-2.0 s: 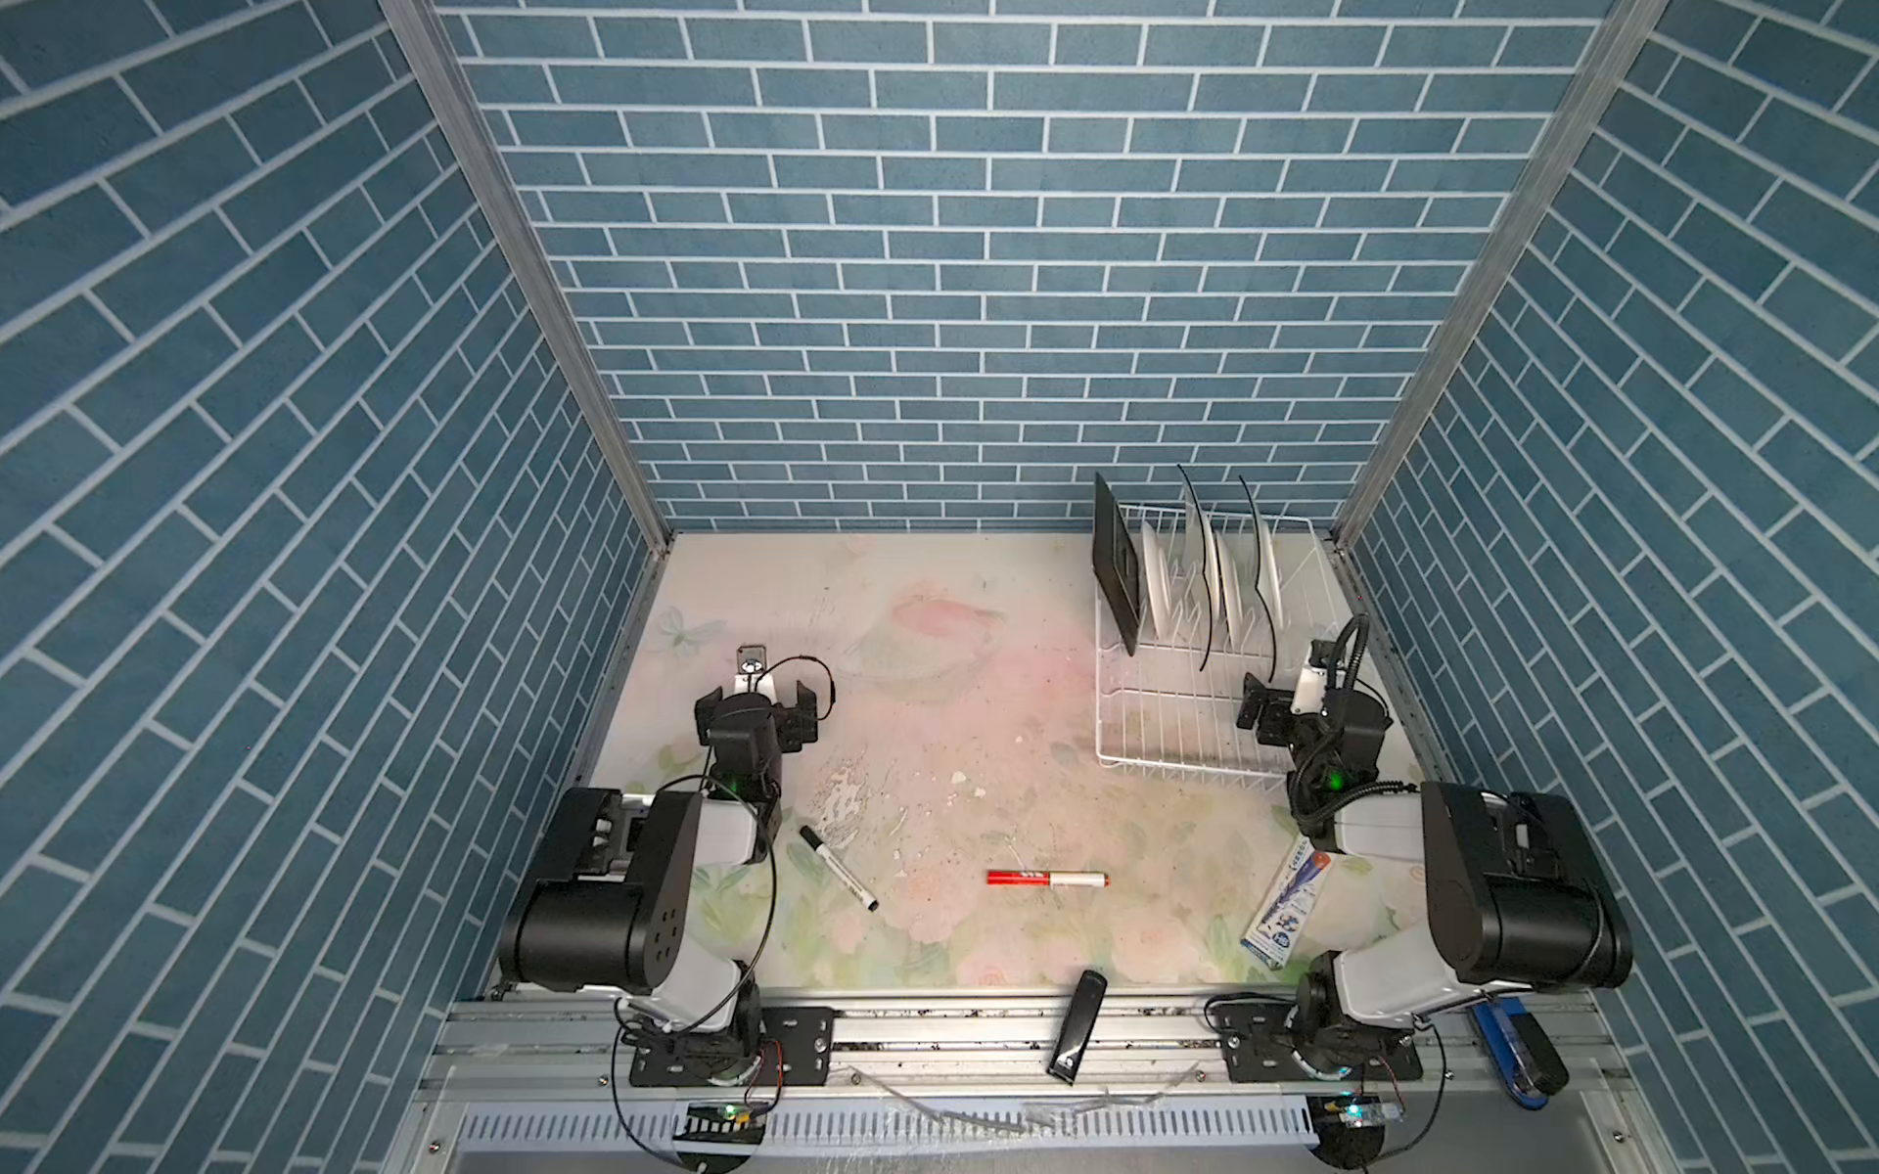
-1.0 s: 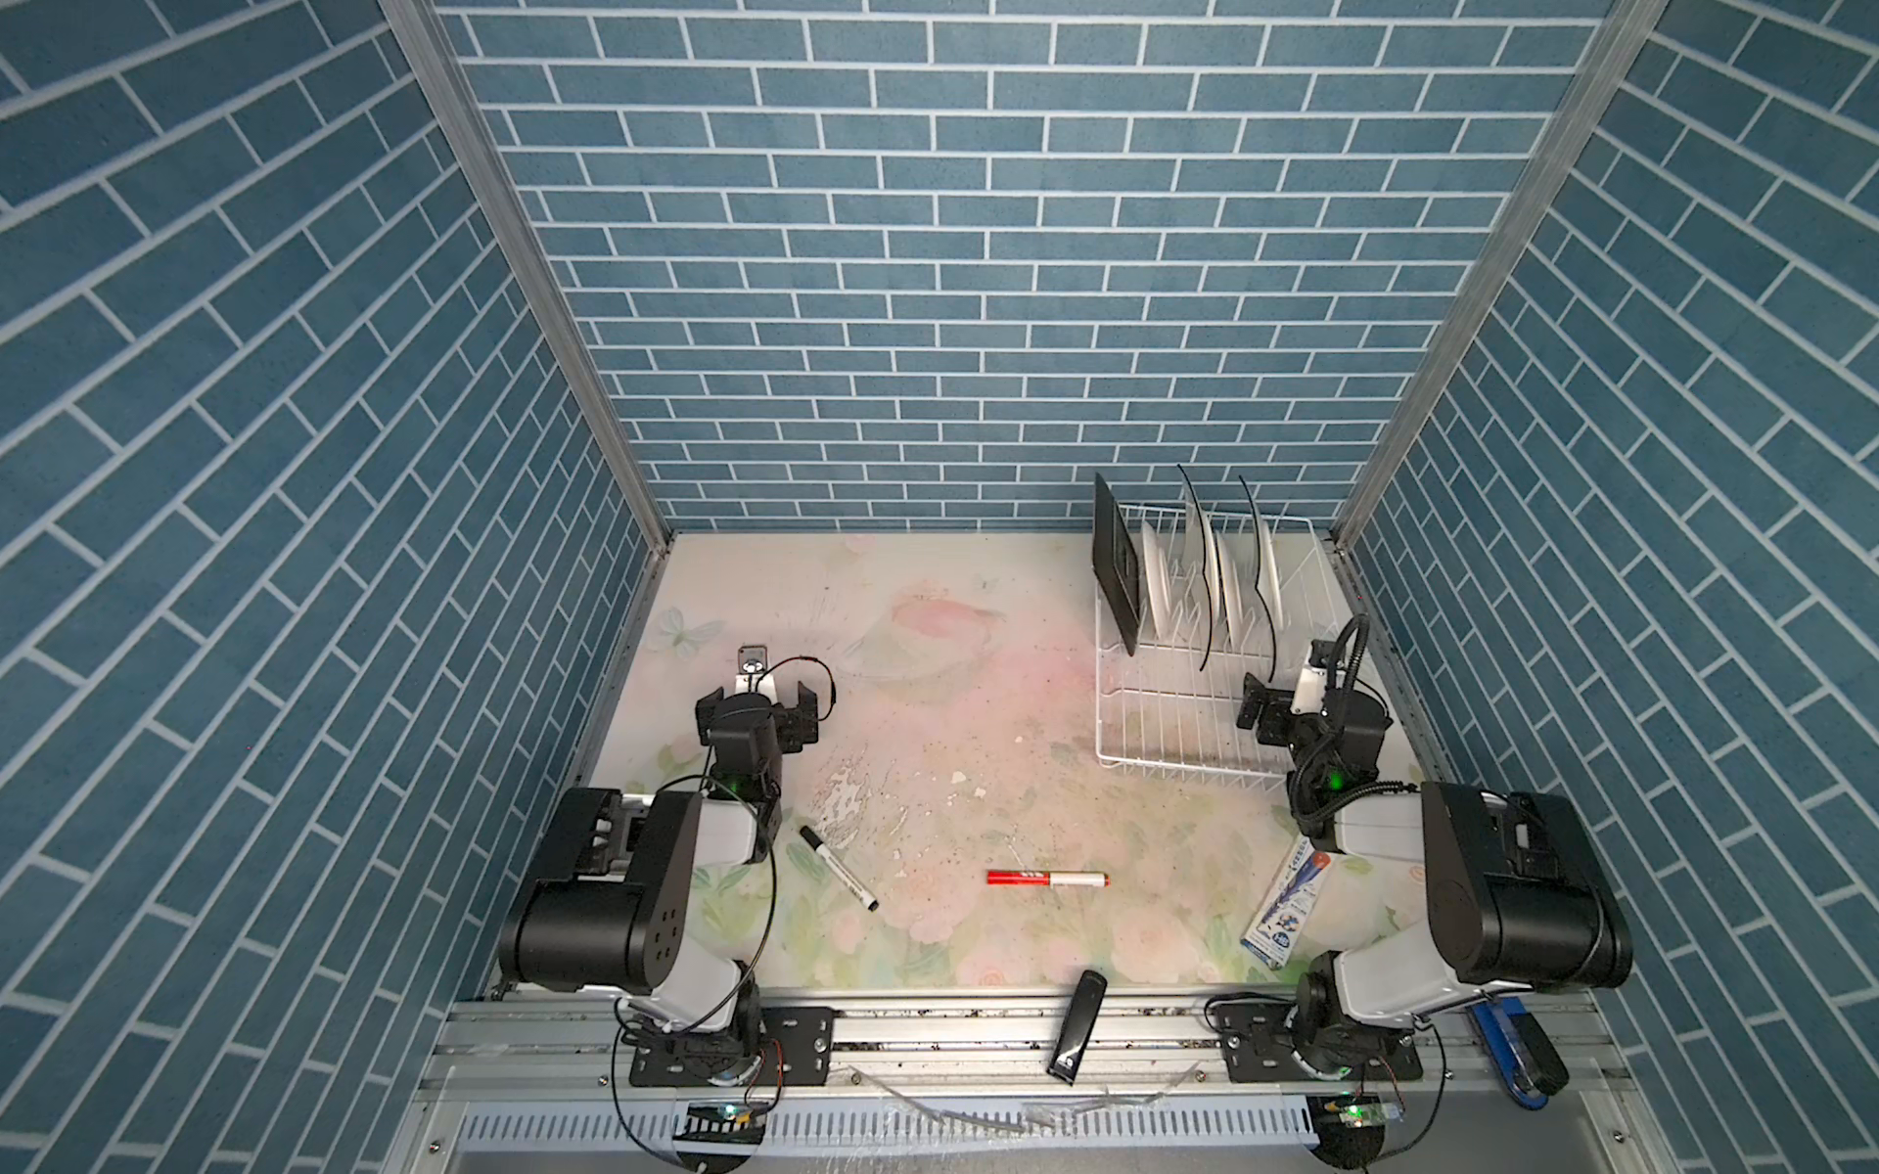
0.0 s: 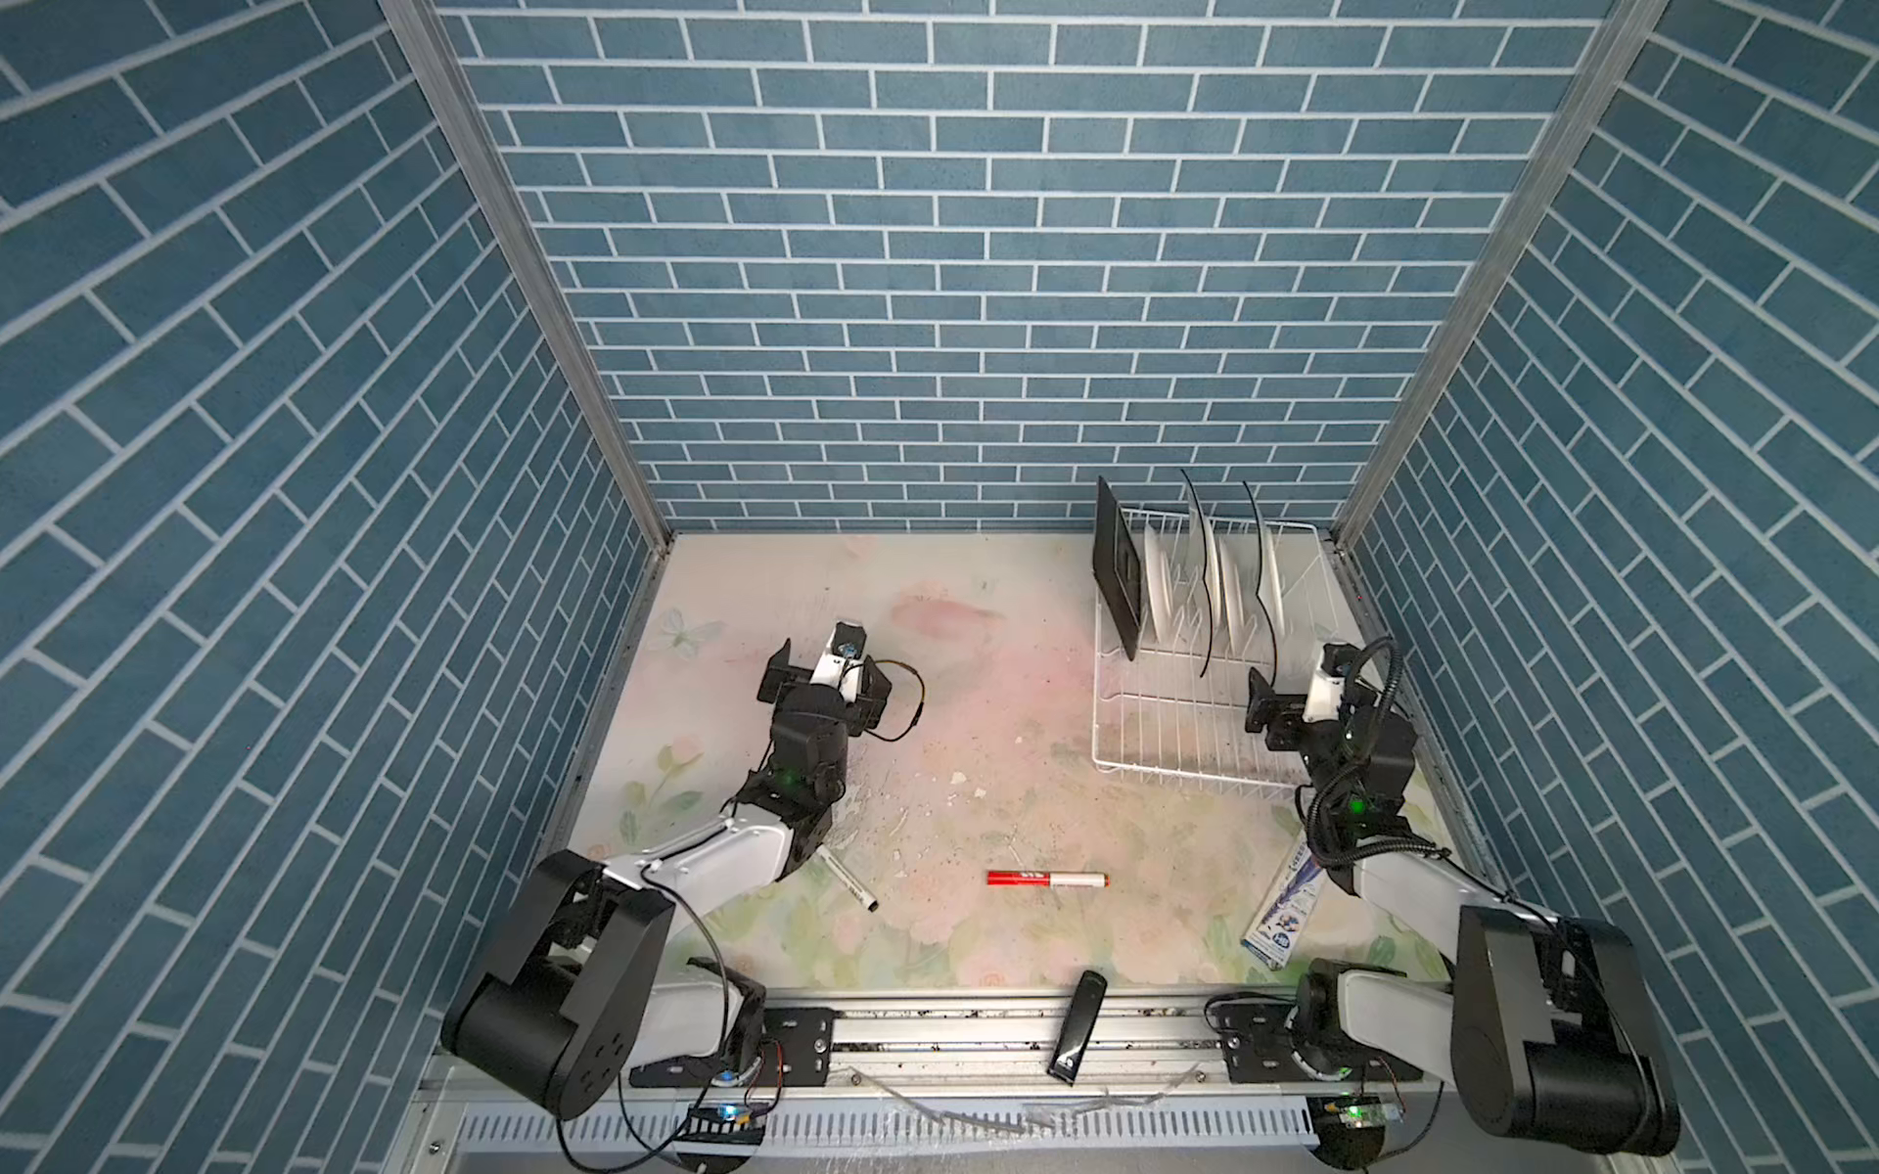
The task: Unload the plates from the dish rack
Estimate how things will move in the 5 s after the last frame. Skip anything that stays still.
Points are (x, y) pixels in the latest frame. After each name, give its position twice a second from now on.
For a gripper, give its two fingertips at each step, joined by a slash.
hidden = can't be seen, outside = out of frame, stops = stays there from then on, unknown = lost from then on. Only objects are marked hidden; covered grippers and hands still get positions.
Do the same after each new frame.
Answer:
robot's left gripper: (791, 642)/(865, 659) (831, 655)/(909, 672) (843, 711)/(921, 718) (862, 729)/(938, 731) (883, 692)/(960, 697) (877, 681)/(955, 688) (870, 687)/(948, 694) (873, 689)/(951, 698) stops
robot's right gripper: (1252, 673)/(1324, 673) (1296, 654)/(1373, 661) (1303, 581)/(1386, 606) (1294, 579)/(1386, 591) (1247, 539)/(1314, 546) (1243, 545)/(1287, 545) (1251, 550)/(1280, 549) (1254, 556)/(1274, 555) stops

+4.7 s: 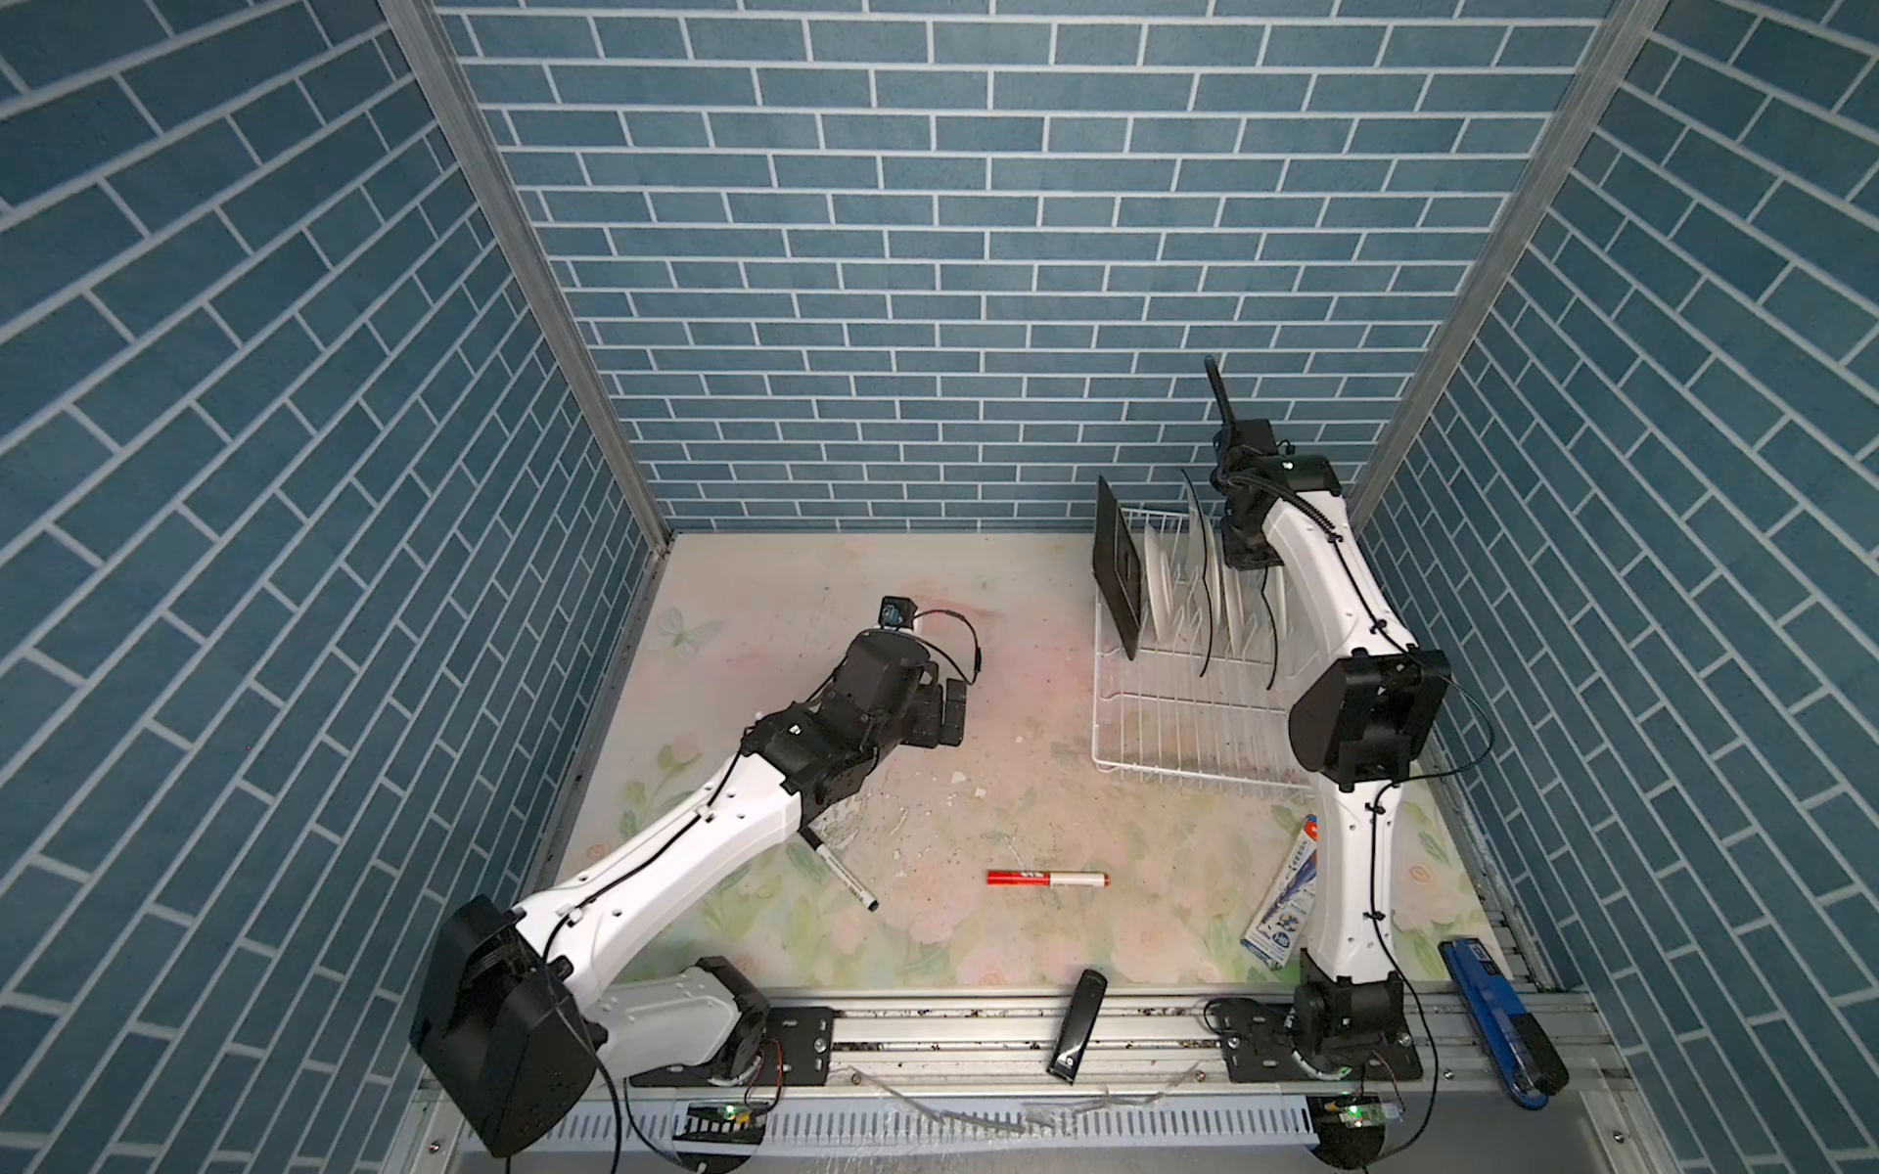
white square plate with black rim: (1265, 581) (1265, 581) (1267, 578) (1274, 568) (1291, 554) (1319, 536) (1345, 517) (1288, 539) (1230, 526) (1171, 505) (1070, 510)
robot's left gripper: (884, 681)/(961, 691) (884, 684)/(961, 695) (881, 686)/(958, 697) (876, 692)/(954, 703) (876, 692)/(953, 704) (866, 696)/(944, 708) (856, 721)/(934, 726) (844, 760)/(919, 757) (837, 758)/(912, 753) (863, 722)/(925, 713) (912, 688)/(956, 672)
robot's right gripper: (1268, 556)/(1279, 554) (1267, 554)/(1278, 552) (1269, 553)/(1280, 551) (1280, 536)/(1292, 534) (1299, 517)/(1311, 515) (1335, 507)/(1349, 505) (1368, 512)/(1383, 512) (1343, 538)/(1357, 539) (1274, 539)/(1283, 543) (1215, 523)/(1222, 527) (1101, 532)/(1107, 534)

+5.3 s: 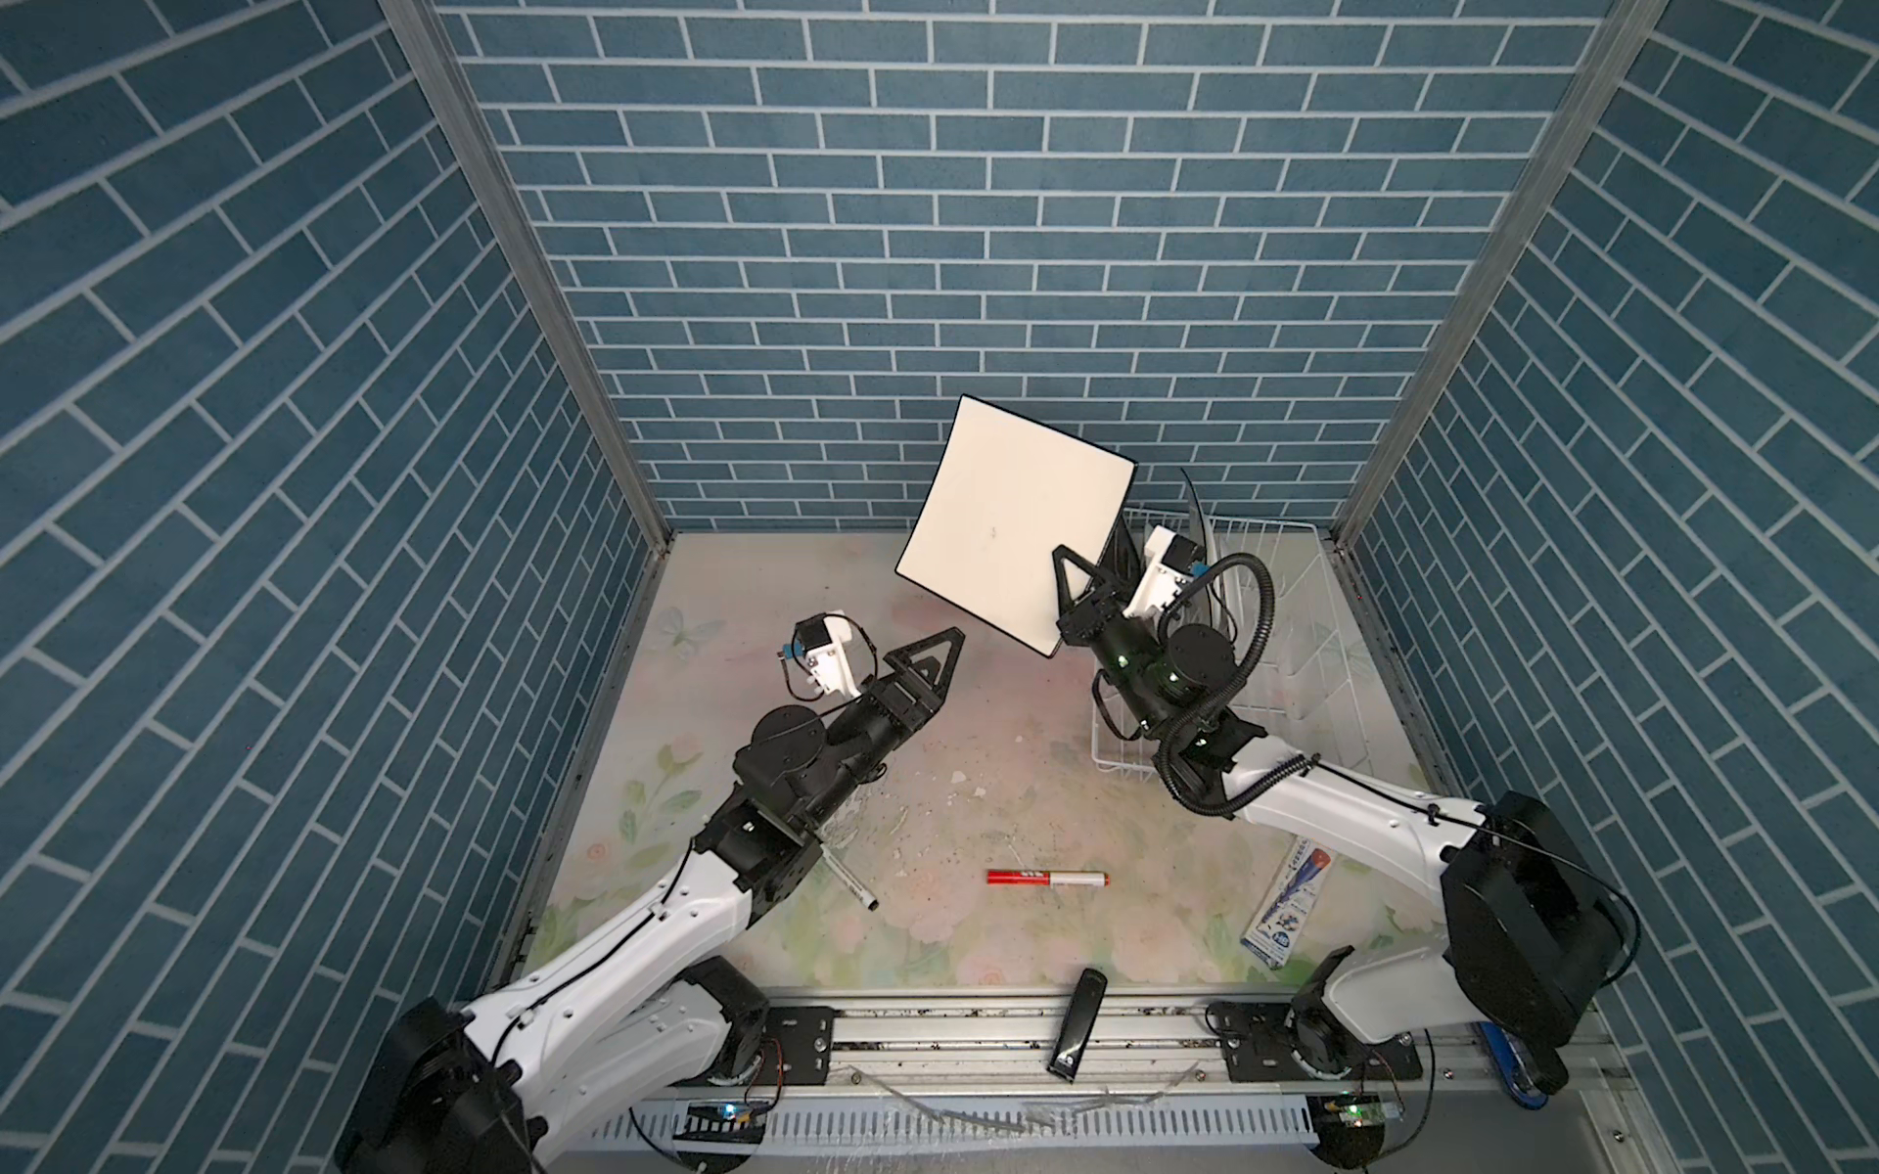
white square plate with black rim: (1016, 522) (1057, 528) (1042, 533) (1020, 541) (1016, 540) (1013, 543) (992, 552) (928, 566) (804, 558) (755, 578) (734, 599)
robot's left gripper: (937, 660)/(961, 635) (952, 640)/(961, 606) (961, 625)/(963, 592) (972, 604)/(972, 581) (970, 594)/(970, 589) (966, 594)/(965, 589) (945, 599)/(945, 593) (890, 613)/(890, 607) (781, 610)/(782, 603) (736, 628)/(736, 621) (721, 645)/(721, 637)
robot's right gripper: (1062, 548)/(1068, 549) (1092, 561)/(1096, 567) (1079, 565)/(1081, 572) (1057, 576)/(1059, 582) (1057, 574)/(1059, 581) (1051, 562)/(1055, 582) (1046, 550)/(1053, 588) (1063, 540)/(1069, 592) (1063, 557)/(1074, 612) (1035, 568)/(1084, 602) (1001, 574)/(1064, 596)

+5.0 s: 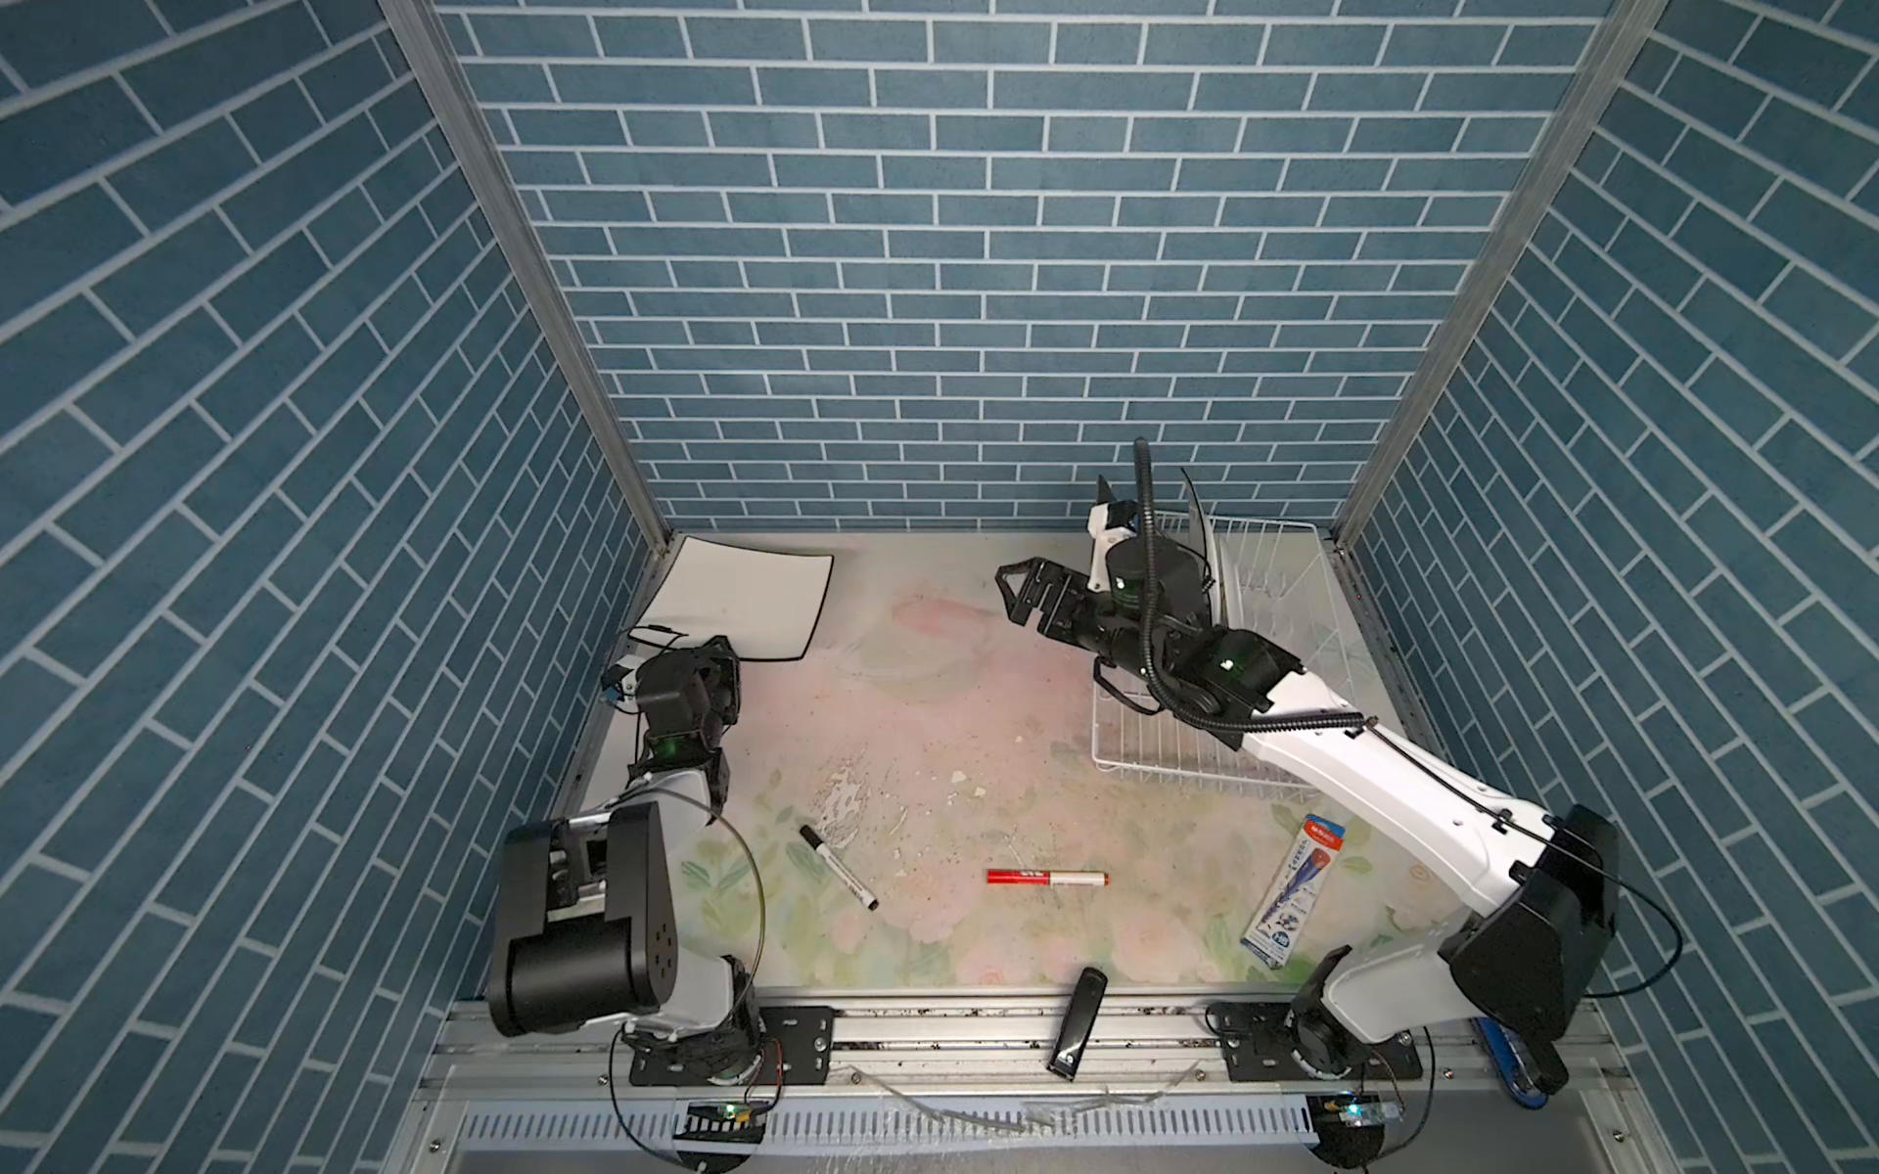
robot's left gripper: (721, 645)/(721, 637) (719, 659)/(718, 652) (721, 643)/(719, 636) (719, 648)/(717, 641) (718, 660)/(717, 653) (718, 663)/(715, 647) (718, 676)/(712, 635) (719, 692)/(713, 643) stops
robot's right gripper: (1001, 574)/(1064, 596) (949, 599)/(1008, 621) (935, 594)/(992, 618) (928, 603)/(984, 627) (923, 603)/(978, 626) (922, 603)/(978, 626) (922, 603)/(978, 626) (925, 603)/(981, 627) (934, 611)/(990, 635) (966, 612)/(1023, 635) (1027, 650)/(1101, 659)

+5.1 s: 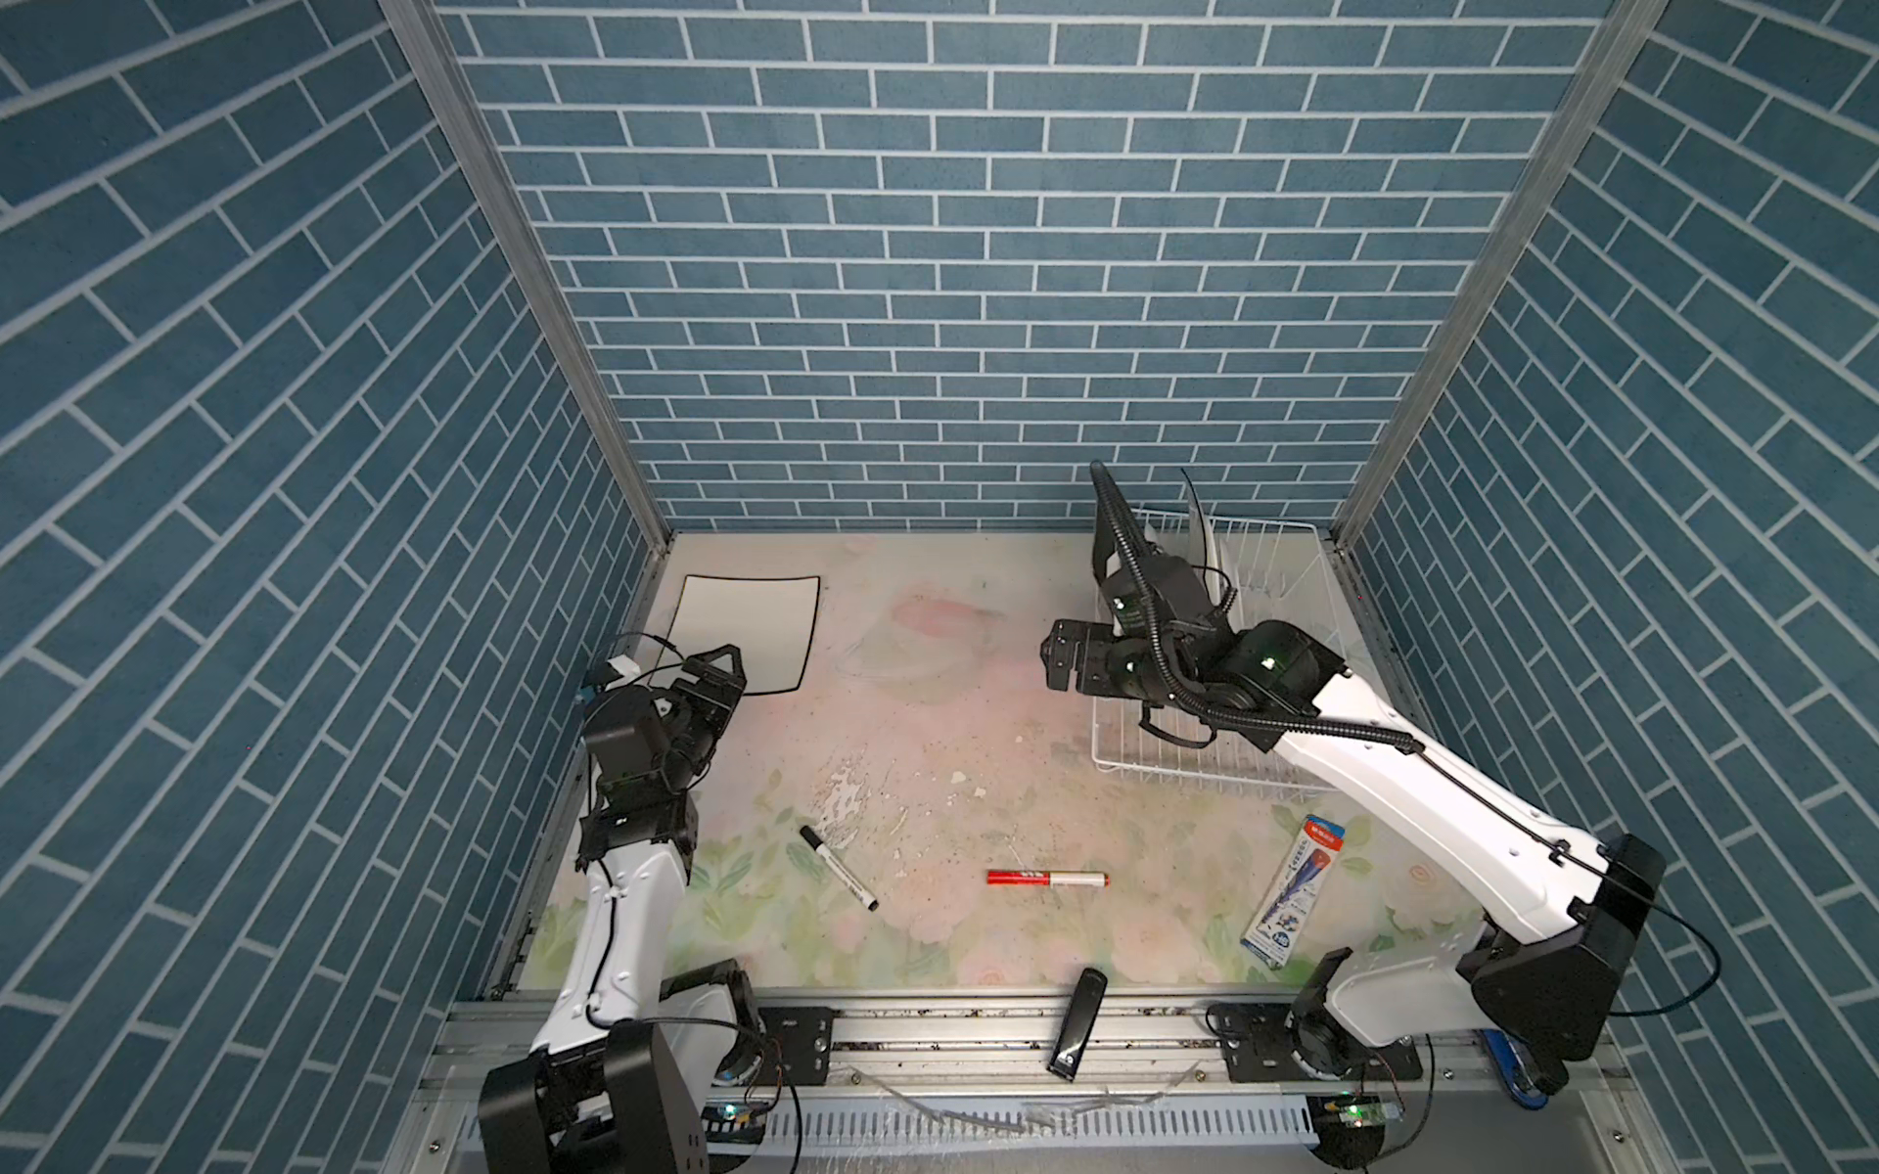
robot's left gripper: (714, 698)/(736, 649) (811, 716)/(848, 681) (825, 708)/(870, 677) (833, 693)/(878, 663) stops
robot's right gripper: (1044, 649)/(1123, 657) (1134, 592)/(1230, 591) (1169, 548)/(1257, 547) (1173, 524)/(1245, 524) (1182, 531)/(1230, 531) (1188, 536)/(1224, 537) (1190, 540)/(1217, 540) (1195, 543)/(1214, 543) stops

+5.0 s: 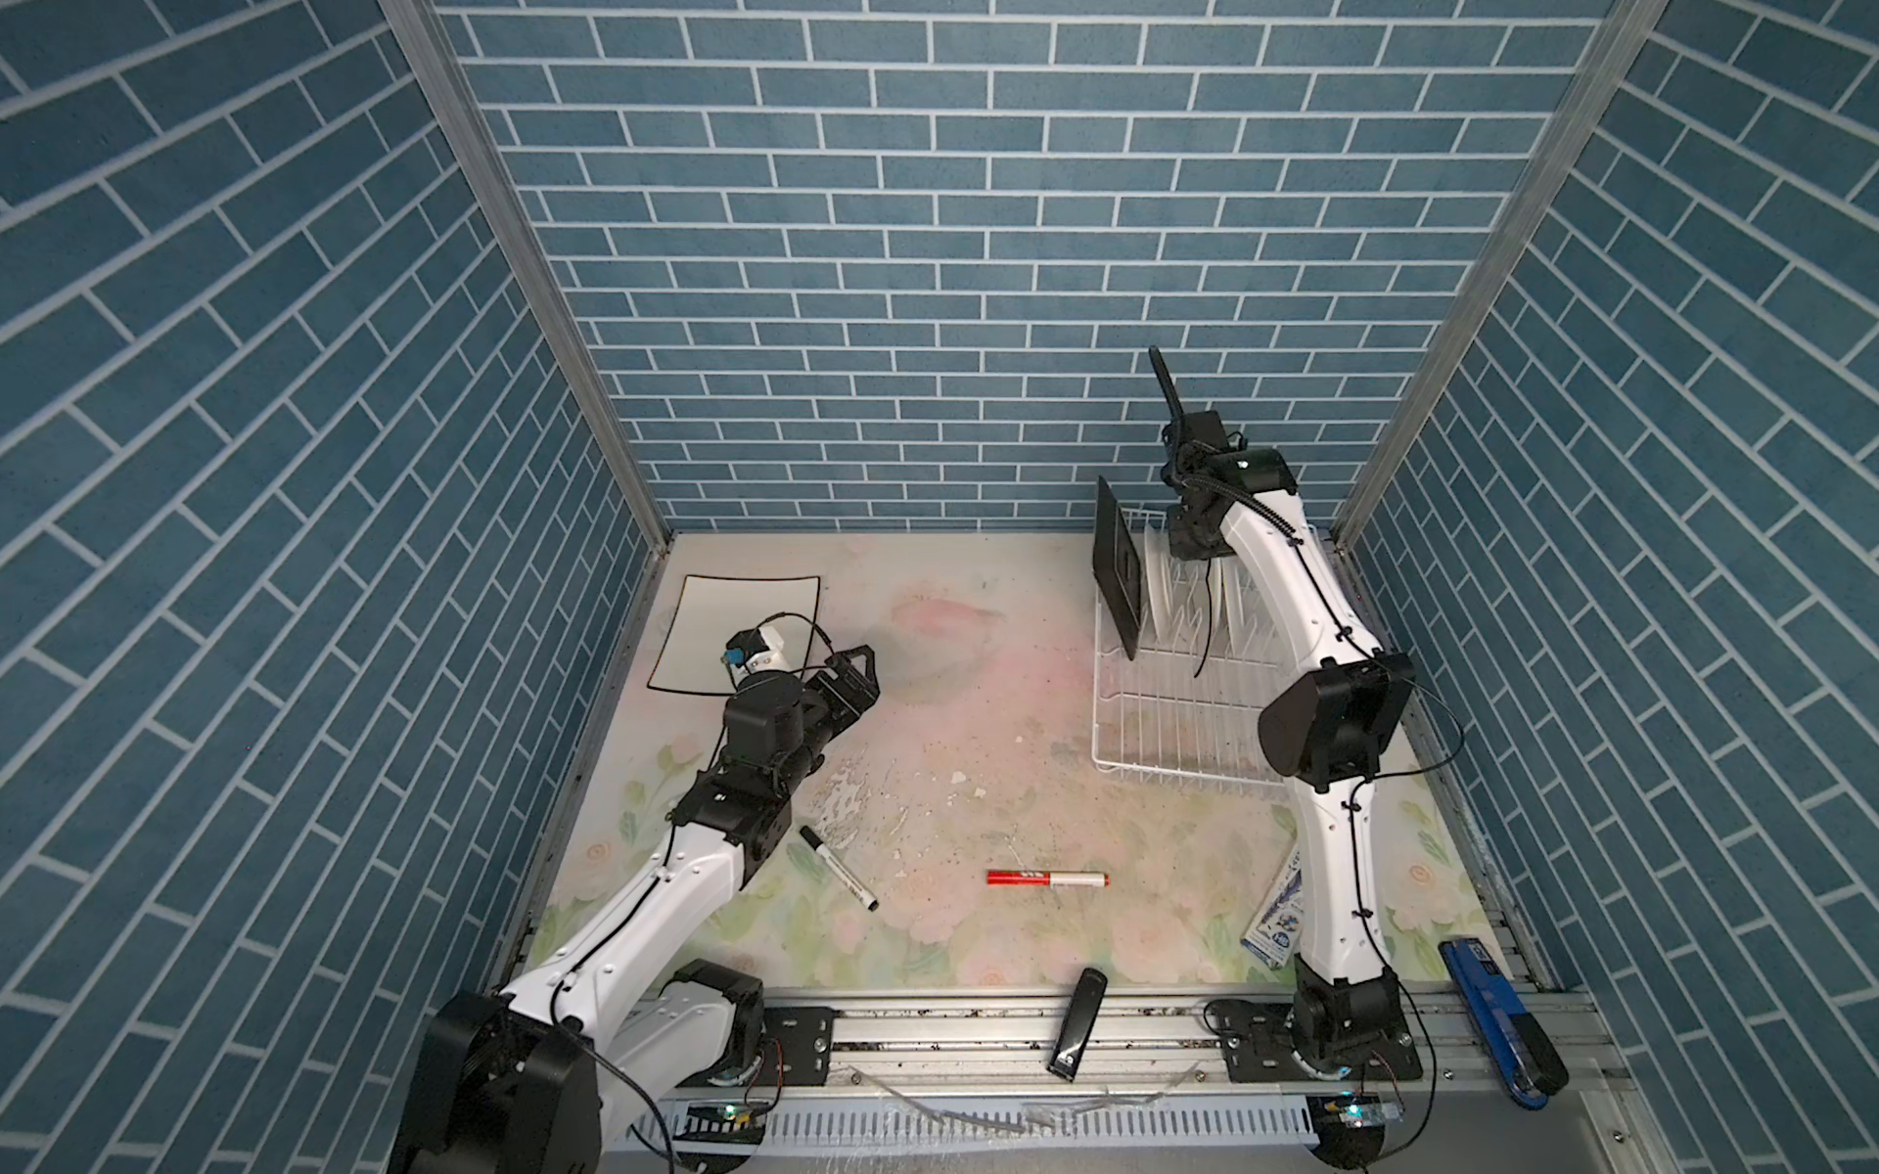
white square plate with black rim: (1204, 572) (1200, 572) (1198, 572) (1199, 571) (1202, 567) (1202, 560) (1199, 552) (1200, 531) (1204, 498) (1185, 503) (1149, 534)
robot's right gripper: (1207, 544)/(1217, 542) (1204, 543)/(1214, 542) (1203, 544)/(1213, 543) (1202, 544)/(1212, 542) (1204, 538)/(1214, 535) (1209, 527)/(1219, 525) (1205, 516)/(1215, 513) (1198, 498)/(1208, 495) (1215, 464)/(1228, 461) (1215, 525)/(1227, 526) (1195, 545)/(1203, 550)

